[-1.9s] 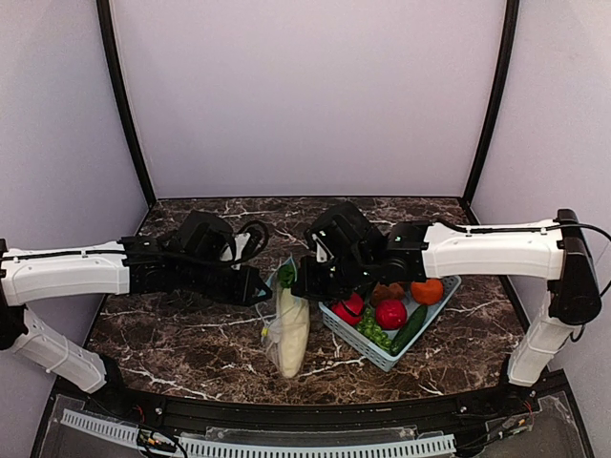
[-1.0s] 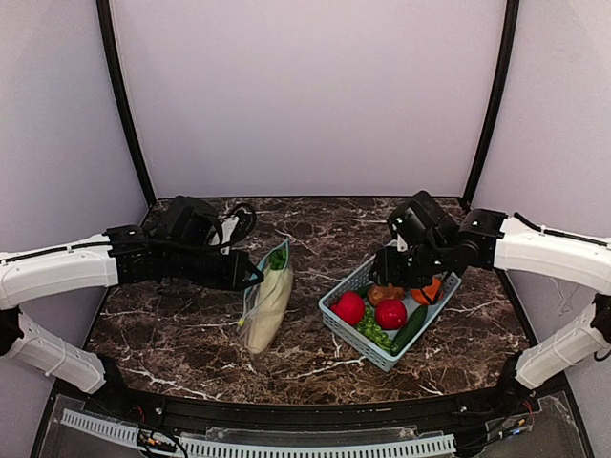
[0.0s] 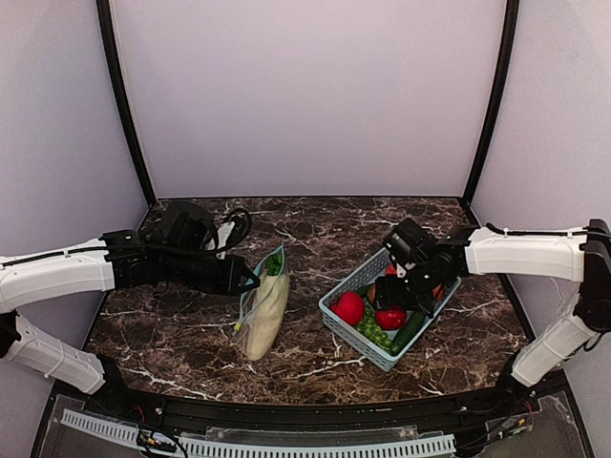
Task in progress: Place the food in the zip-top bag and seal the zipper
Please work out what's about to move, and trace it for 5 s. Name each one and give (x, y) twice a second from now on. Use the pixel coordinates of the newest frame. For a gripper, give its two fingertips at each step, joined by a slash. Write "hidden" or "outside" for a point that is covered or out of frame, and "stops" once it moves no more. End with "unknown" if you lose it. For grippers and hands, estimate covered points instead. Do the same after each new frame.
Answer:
clear zip-top bag with blue zipper: (264, 302) (261, 303) (260, 303) (257, 303) (257, 304) (265, 307) (274, 310) (275, 316) (273, 321) (272, 324) (268, 325)
white radish with green leaves: (267, 308) (265, 308) (264, 308) (261, 308) (261, 309) (268, 312) (276, 315) (276, 321) (275, 325) (272, 328) (267, 328)
orange: (427, 290) (427, 290) (427, 290) (425, 290) (426, 288) (397, 271) (355, 253) (292, 262) (280, 271) (284, 285) (283, 296)
left gripper: (260, 281)/(260, 285) (258, 281)/(258, 285) (256, 281)/(256, 285) (253, 281)/(253, 284) (252, 281)/(252, 284) (263, 283)/(263, 287) (275, 285)/(275, 289) stops
right gripper: (375, 302)/(395, 306) (379, 289)/(399, 295) (410, 283)/(447, 288) (408, 286)/(444, 290) (411, 286)/(446, 292) (383, 268)/(407, 276) (343, 248)/(355, 258) (280, 258)/(290, 266) (267, 267)/(277, 275) (270, 283)/(279, 289) (270, 296)/(278, 301)

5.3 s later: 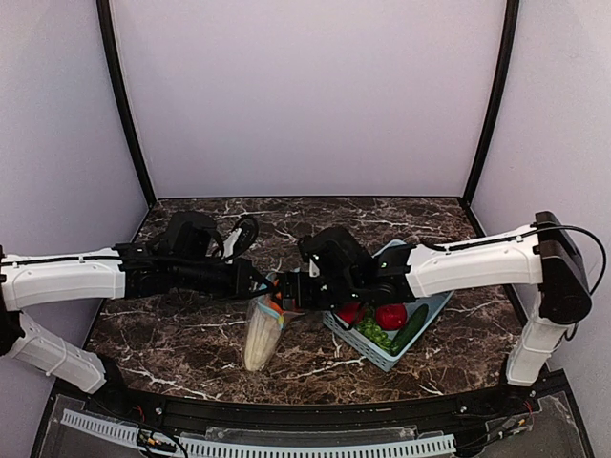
clear zip-top bag with blue zipper: (266, 323) (274, 319) (276, 317) (273, 317) (269, 317) (266, 318) (264, 319) (266, 320) (279, 325) (279, 305) (279, 304)
white radish with green leaves: (265, 325) (271, 324) (272, 323) (269, 323) (267, 323) (265, 323) (263, 326) (267, 328) (290, 333) (287, 315) (287, 314)
orange: (283, 295) (285, 297) (285, 299) (280, 300) (274, 301) (270, 303) (272, 303) (274, 304) (282, 307) (279, 291) (279, 291)
left gripper: (274, 286)/(274, 290) (273, 287)/(273, 291) (271, 288)/(271, 292) (271, 290)/(271, 294) (273, 293)/(273, 297) (276, 296)/(276, 300) (281, 302)/(280, 305) (281, 300)/(280, 305) (280, 294)/(279, 301) (272, 270)/(272, 277) (262, 289)/(261, 295)
right gripper: (270, 295)/(278, 300) (289, 289)/(295, 297) (301, 289)/(305, 297) (301, 293)/(303, 299) (293, 292)/(295, 298) (287, 292)/(289, 297) (286, 294)/(288, 298) (286, 291)/(288, 295) (283, 280)/(285, 284) (286, 268)/(288, 272) (286, 268)/(287, 273)

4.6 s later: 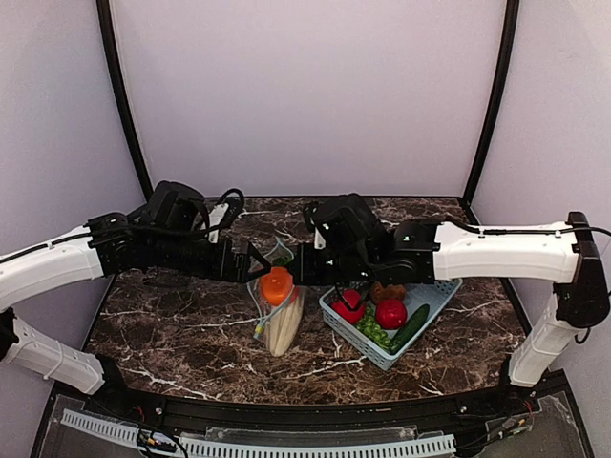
clear zip-top bag with blue zipper: (278, 300) (280, 305) (280, 305) (273, 307) (269, 307) (268, 307) (267, 307) (265, 305) (264, 305) (263, 305) (272, 303)
white radish with green leaves: (284, 309) (287, 315) (287, 316) (279, 318) (273, 319) (272, 319) (271, 319) (267, 316) (265, 315) (261, 314) (269, 313)
orange: (278, 286) (280, 292) (281, 293) (275, 295) (272, 297) (271, 297) (271, 296) (269, 296) (268, 295) (268, 295) (279, 293)
red tomato: (347, 306) (347, 306) (347, 306) (347, 306) (347, 306) (355, 307) (375, 308) (363, 310) (363, 310) (363, 310) (365, 297)
red apple: (390, 314) (390, 314) (390, 314) (390, 314) (390, 314) (394, 313) (405, 312) stops
green grapes: (372, 328) (372, 328) (372, 328) (372, 328) (372, 328) (376, 328) (389, 329) stops
dark green cucumber: (410, 328) (410, 328) (410, 328) (410, 328) (410, 328) (413, 328) (424, 325) stops
small green pepper: (362, 293) (362, 293) (362, 293) (362, 293) hidden hidden (374, 291) (372, 292) (372, 292) hidden hidden
left gripper: (270, 264)/(270, 271) (260, 296)/(259, 301) (258, 295)/(258, 299) (256, 293)/(256, 297) (254, 292)/(254, 296) (253, 292)/(253, 296) (253, 292)/(253, 296) (252, 291)/(252, 295) (253, 289)/(253, 293) (254, 288)/(254, 292) (264, 286)/(263, 290)
right gripper: (287, 265)/(288, 270) (285, 269)/(286, 274) (285, 270)/(286, 275) (302, 258)/(311, 270) (336, 279)/(349, 290) (350, 299)/(368, 304) (382, 299)/(397, 304) (394, 291)/(411, 297) (367, 295)/(384, 303) (357, 303)/(378, 309) (360, 290)/(378, 296)

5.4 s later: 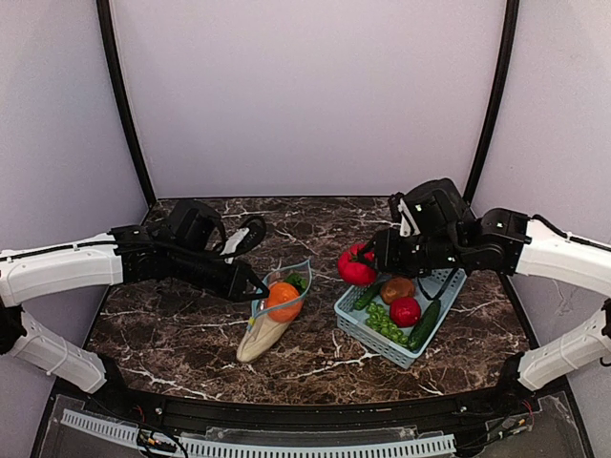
clear zip-top bag with blue zipper: (274, 310) (274, 320) (270, 325) (268, 323) (266, 320) (258, 305) (259, 311) (259, 309) (254, 314) (258, 321) (262, 329)
white radish with green leaves: (270, 320) (273, 327) (270, 332) (269, 331) (266, 330) (244, 307) (247, 310) (249, 313) (245, 321) (245, 332) (245, 343)
orange: (284, 302) (283, 305) (275, 309) (275, 311) (276, 314) (267, 307) (266, 310) (266, 309) (264, 309) (264, 315) (263, 321)
red tomato: (357, 264) (281, 276) (268, 290) (268, 291) (274, 296) (274, 305) (272, 308) (289, 289) (291, 293) (283, 296) (274, 298)
left gripper: (269, 293)/(268, 297) (266, 296)/(265, 300) (254, 307)/(253, 311) (249, 300)/(248, 304) (254, 295)/(253, 299) (268, 287)/(267, 290) (267, 291)/(266, 295) (263, 297)/(262, 300) (263, 294)/(262, 298) (259, 289)/(259, 293) (256, 284)/(255, 288)
right gripper: (354, 255)/(368, 266) (277, 266)/(291, 276) (266, 279)/(281, 289) (266, 282)/(281, 291) (272, 287)/(285, 296) (271, 295)/(285, 305) (268, 298)/(283, 308) (285, 282)/(299, 291) (286, 288)/(298, 297) (279, 290)/(292, 300) (272, 292)/(285, 303)

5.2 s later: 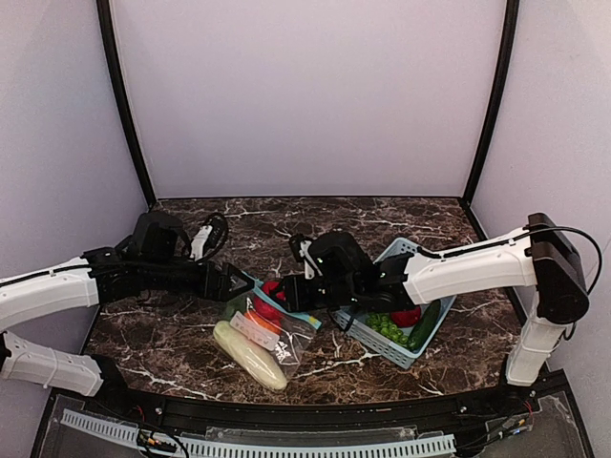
clear zip-top bag with blue zipper: (264, 332) (264, 332) (264, 332) (262, 329) (260, 326) (256, 323) stops
white radish with green leaves: (244, 348) (244, 348) (244, 348) (243, 345) (241, 341) (236, 336) stops
orange: (263, 323) (263, 323) (263, 323) (263, 323) (263, 324) (267, 329) (272, 335) stops
red tomato: (270, 300) (270, 300) (270, 300) (270, 296) (263, 289) (254, 292) (254, 303) (251, 304) (247, 303) (252, 304) (252, 304)
left gripper: (254, 281)/(253, 286) (240, 285)/(240, 290) (245, 280)/(245, 284) (243, 276)/(243, 280) (240, 272)/(240, 276) (238, 270)/(238, 273) stops
right gripper: (269, 293)/(282, 304) (269, 293)/(282, 304) (269, 293)/(282, 304) (269, 287)/(282, 299) (262, 280)/(275, 291) (255, 281)/(267, 294) (256, 289)/(268, 303) (254, 289)/(264, 305) (248, 283)/(260, 299) (261, 287)/(276, 298) (284, 301)/(292, 309)

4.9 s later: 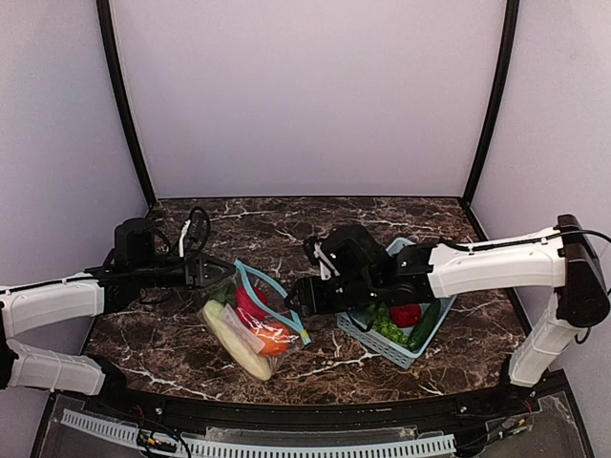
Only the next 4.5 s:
clear zip-top bag with blue zipper: (256, 322) (256, 320) (261, 320) (267, 320) (272, 321) (270, 321) (268, 321) stops
white radish with green leaves: (235, 334) (237, 333) (243, 335) (251, 337) (256, 339) (254, 340) stops
orange: (271, 338) (273, 337) (279, 335) (286, 333) (292, 331) stops
red apple: (405, 312) (405, 312) (405, 312) (405, 312) (405, 312) (405, 311) (406, 309) (410, 306) (424, 306) (426, 302)
green grapes: (386, 324) (386, 324) (386, 324) (386, 324) (385, 324) (384, 324) (383, 324) (385, 322) (399, 325) (398, 325)
brown potato: hidden hidden hidden hidden (398, 290) hidden hidden hidden hidden (429, 282)
small green pepper: hidden hidden hidden hidden (368, 296) (367, 295) (367, 295) (373, 293) (389, 297) (389, 297)
left gripper: (236, 267)/(236, 271) (233, 266)/(233, 269) (234, 268)/(234, 272) (234, 271)/(234, 275) (234, 274)/(234, 278) (231, 275)/(231, 279) (228, 276)/(228, 280) (224, 275)/(224, 279) stops
right gripper: (284, 301)/(292, 308) (286, 305)/(292, 312) (308, 297)/(316, 305) (335, 286)/(346, 294) (357, 278)/(371, 287) (359, 285)/(373, 294) (361, 293)/(376, 302) (366, 290)/(382, 300) (381, 295)/(397, 305) (378, 295)/(396, 305)

